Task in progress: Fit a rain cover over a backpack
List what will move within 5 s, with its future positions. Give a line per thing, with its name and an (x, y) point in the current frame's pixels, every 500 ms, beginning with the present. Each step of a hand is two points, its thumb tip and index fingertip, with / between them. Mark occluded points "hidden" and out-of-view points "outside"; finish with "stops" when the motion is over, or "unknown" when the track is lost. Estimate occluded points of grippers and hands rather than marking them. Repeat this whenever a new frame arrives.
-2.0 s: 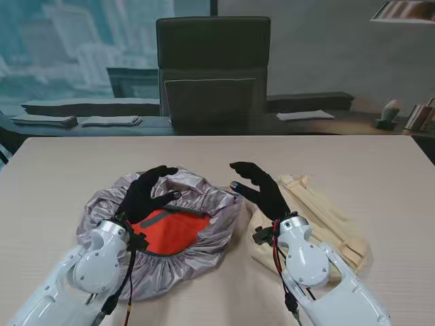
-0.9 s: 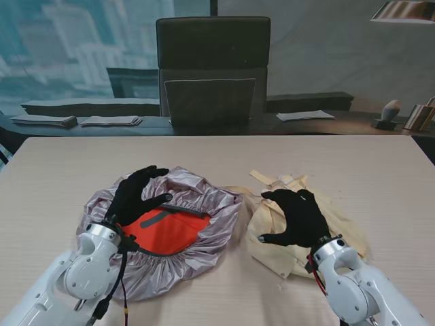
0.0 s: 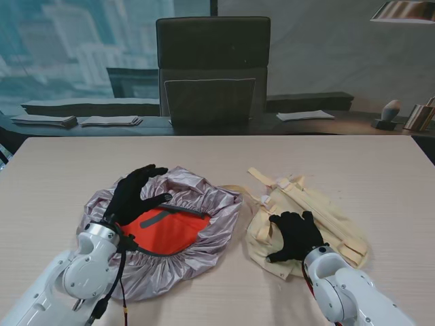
beige fabric backpack: (307, 230) (311, 229) (313, 213) (287, 169) (250, 170) (242, 176) (240, 173) (240, 170) (236, 170) (236, 168) (243, 159)
left robot hand: (170, 197)/(167, 170) (171, 197)/(168, 170) (177, 198)/(176, 167) (185, 190)/(187, 146) (200, 173)/(207, 124) (205, 168)/(213, 136) (214, 163)/(218, 139) (217, 158)/(219, 137) (218, 159)/(220, 138) (217, 165)/(219, 140) (206, 169)/(214, 119)
right robot hand: (268, 259)/(270, 219) (278, 246)/(276, 224) (287, 219)/(286, 199) (289, 170)/(286, 149) (265, 168)/(261, 148) (247, 166)/(243, 146) (255, 170)/(254, 134) (272, 192)/(272, 138) (250, 198)/(257, 148) (244, 176)/(256, 153) (250, 162)/(262, 141)

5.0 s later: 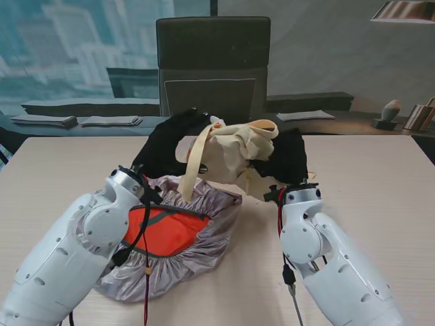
silver and orange rain cover: (161, 231) (161, 231) (161, 231) (166, 227) (173, 221) (173, 221) (178, 224) (195, 223) (211, 218) (214, 217) (214, 215)
beige fabric backpack: (243, 159) (268, 139) (270, 143) (271, 147) (272, 151) (264, 160) (258, 165) (254, 169) (247, 174) (232, 177) (222, 182)
left robot hand: (206, 169)/(214, 119) (180, 210)/(184, 189) (188, 237)/(194, 225) (187, 226)/(192, 213) (182, 207)/(185, 190) (157, 210)/(156, 182) (149, 215)/(153, 194) (159, 204)/(171, 188) (174, 185)/(183, 167) (170, 185)/(177, 168) (170, 186)/(175, 172)
right robot hand: (250, 162)/(262, 141) (278, 144)/(290, 127) (285, 151)/(298, 131) (287, 155)/(301, 134) (290, 158)/(303, 136) (282, 166)/(297, 144) (278, 168)/(293, 147) (276, 169)/(292, 151) (269, 172)/(285, 156) (252, 176)/(266, 161) (233, 184)/(241, 166)

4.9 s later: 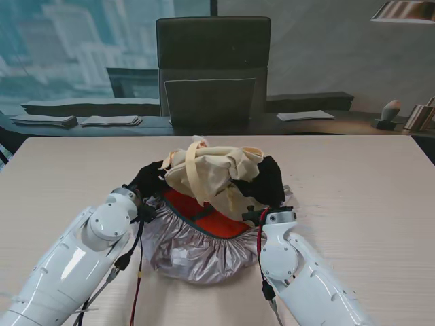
silver and orange rain cover: (214, 216) (215, 209) (216, 205) (217, 205) (216, 206) (215, 208) (215, 207) (216, 206) (215, 205) (212, 205) (211, 204)
beige fabric backpack: (220, 181) (229, 188) (236, 193) (239, 192) (237, 194) (235, 196) (231, 196) (230, 196) (226, 196) (216, 200) (212, 200)
left robot hand: (169, 186)/(174, 171) (173, 186)/(178, 176) (176, 184)/(181, 177) (181, 179)/(185, 169) (184, 176)/(189, 161) (189, 185)/(193, 155) (193, 202)/(200, 176) (188, 225)/(203, 194) (185, 216)/(196, 190) (176, 210)/(183, 194) (173, 206)/(178, 192)
right robot hand: (233, 181)/(243, 165) (232, 194)/(232, 172) (228, 204)/(221, 180) (225, 207)/(216, 181) (218, 210)/(211, 184) (214, 212)/(207, 186) (203, 217)/(199, 182) (200, 218)/(198, 179) (202, 217)/(198, 179) (224, 222)/(213, 184) (249, 227)/(237, 193)

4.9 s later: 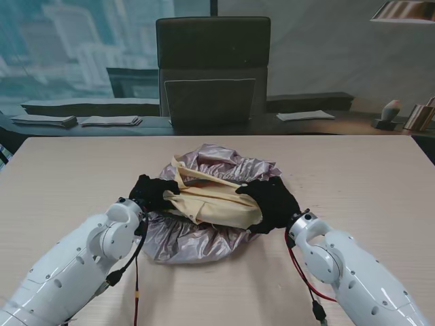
silver and orange rain cover: (211, 204) (210, 204) (208, 204) (202, 208) stops
beige fabric backpack: (213, 200) (209, 199) (206, 198) (200, 197) (197, 195) (200, 192) (203, 192) stops
left robot hand: (173, 206)/(178, 192) (170, 207)/(175, 193) (174, 216)/(179, 186) (192, 216)/(197, 183) (201, 208)/(207, 188) (202, 199)/(205, 185) (203, 192)/(204, 179) stops
right robot hand: (249, 229)/(237, 191) (247, 220)/(239, 202) (241, 212)/(234, 198) (224, 205)/(218, 190) (215, 206)/(208, 191) (234, 200)/(228, 186) (244, 215)/(235, 203) (245, 228)/(233, 216) (243, 229)/(228, 212) stops

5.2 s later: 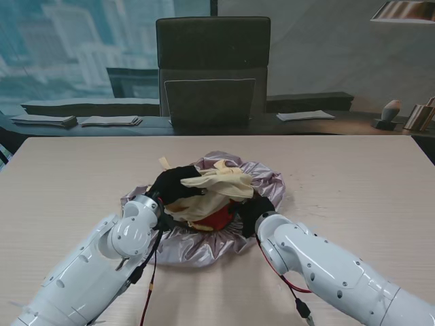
beige fabric backpack: (205, 194) (205, 193) (205, 199) (203, 203) (199, 202) (192, 199) (191, 198) (189, 194) (190, 195) (191, 197) (190, 198)
left robot hand: (205, 192)/(205, 178) (206, 192)/(205, 178) (205, 202)/(206, 188) (197, 213)/(203, 198) (196, 210)/(201, 196) (197, 207)/(205, 193) (201, 215)/(205, 202) (169, 204)/(175, 184) (169, 203)/(172, 192) (173, 203)/(179, 186) (145, 187)/(156, 164)
right robot hand: (243, 232)/(229, 211) (249, 232)/(240, 217) (261, 237)/(250, 215) (270, 225)/(259, 208) (254, 225)/(243, 209) (227, 222)/(222, 206) (226, 215)/(222, 200) (231, 213)/(228, 198) stops

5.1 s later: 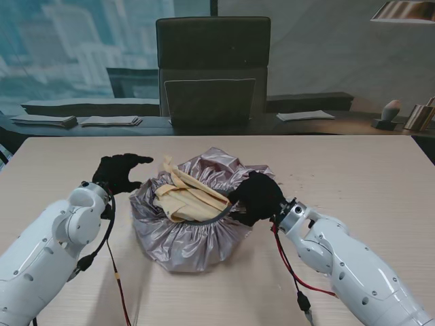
silver and orange rain cover: (198, 209) (198, 209) (198, 209) (198, 209) (198, 210) (198, 211) (190, 207) (188, 199) (195, 215) (200, 220) (203, 221)
beige fabric backpack: (190, 198) (190, 198) (190, 198) (190, 198) (190, 199) (190, 201) (188, 194) (188, 184) (195, 203) (198, 209) (199, 210)
left robot hand: (140, 185)/(152, 160) (141, 198)/(152, 170) (145, 203)/(149, 187) (150, 198)/(164, 171) (149, 195)/(158, 171) (147, 190)/(150, 178) (135, 179)/(136, 166) (136, 165)/(131, 152) (143, 202)/(149, 178) (162, 225)/(177, 192) (184, 237)/(205, 204)
right robot hand: (231, 215)/(230, 200) (230, 215)/(230, 200) (230, 217)/(230, 202) (230, 217)/(230, 202) (231, 217)/(230, 202) (232, 217)/(232, 202) (239, 205)/(236, 191) (246, 181)/(253, 166) (237, 194)/(242, 179) (234, 196)/(240, 181) (232, 197)/(238, 181)

